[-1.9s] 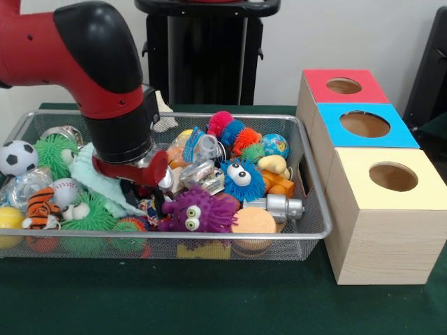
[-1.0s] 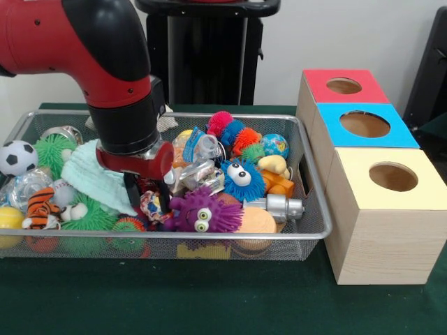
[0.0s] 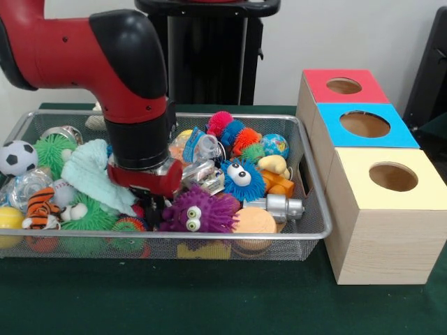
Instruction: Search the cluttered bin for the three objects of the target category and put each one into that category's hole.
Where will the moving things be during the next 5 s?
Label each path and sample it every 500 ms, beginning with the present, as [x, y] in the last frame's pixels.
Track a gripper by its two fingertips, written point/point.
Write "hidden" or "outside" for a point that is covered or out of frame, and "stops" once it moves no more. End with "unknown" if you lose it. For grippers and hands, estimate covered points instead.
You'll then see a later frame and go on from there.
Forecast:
gripper: [161, 225]/[144, 221] [157, 230]/[157, 230] [151, 231]/[151, 231] [136, 204]/[136, 204] [110, 183]/[110, 183] [118, 193]/[118, 193] [132, 200]/[132, 200] [132, 198]/[132, 198] [123, 200]/[123, 200] [122, 204]/[122, 204] [120, 203]/[120, 203]

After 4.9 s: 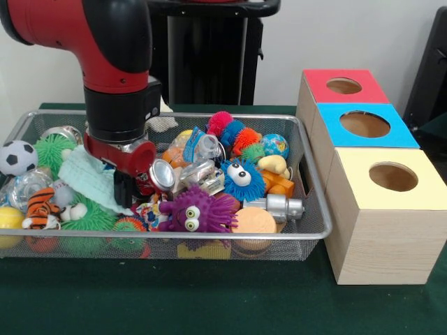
purple spiky toy with eyes: [198, 212] [198, 212] [198, 212] [198, 212] [198, 212] [198, 212] [200, 211] [196, 211] [186, 211] [185, 211] [162, 211]
crushed red and black can: [150, 179] [150, 179] [149, 180] [149, 180] [149, 180] [149, 181] [148, 179] [148, 170] [148, 167] [145, 165] [144, 163]
gripper: [120, 203]/[120, 203] [124, 201]/[124, 201] [142, 208]/[122, 198] [149, 210]/[130, 200] [154, 214]/[135, 203] [159, 213]/[140, 203] [161, 207]/[143, 196] [165, 205]/[148, 194] [157, 215]/[142, 203] [160, 215]/[146, 203] [150, 212]/[150, 212]

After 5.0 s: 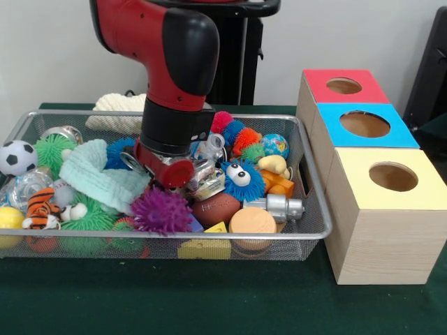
crumpled multicolored wrapper: [152, 214] [152, 212] [163, 185] [170, 158] [167, 143] [166, 139] [185, 124] [205, 101] [218, 82] [248, 67] [272, 53]
crushed red and black can: [144, 163] [144, 163] [148, 164] [152, 169] [155, 180] [156, 185] stops
crushed silver can: [204, 180] [204, 180] [209, 177] [211, 174] [210, 176] stops
clear plastic bottle with blue label: [202, 146] [203, 146] [214, 146] [220, 146] stops
gripper: [150, 212]/[150, 212] [150, 211]/[150, 211] [156, 196]/[156, 195] [172, 150]/[172, 149] [161, 134]/[161, 134] [158, 132]/[158, 132] [179, 115]/[179, 114] [200, 91]/[200, 91] [207, 75]/[207, 75] [239, 61]/[239, 61] [273, 45]/[273, 45]

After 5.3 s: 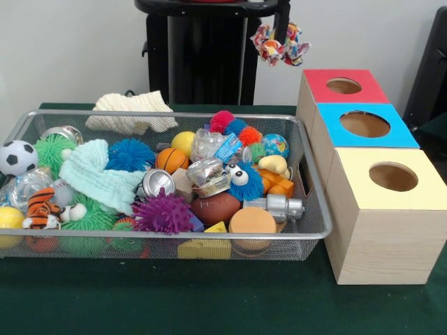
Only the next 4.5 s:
crumpled multicolored wrapper: [280, 44] [272, 49] [275, 59] [284, 62] [287, 63] [292, 58] [324, 58] [341, 61] [346, 57] [360, 61]
gripper: [274, 37]/[274, 37] [266, 40]/[266, 40] [269, 53]/[269, 53] [280, 53]/[280, 53] [281, 55]/[281, 55] [284, 49]/[284, 49] [320, 47]/[320, 47] [341, 54]/[341, 54] [337, 47]/[337, 46] [355, 51]/[355, 51]

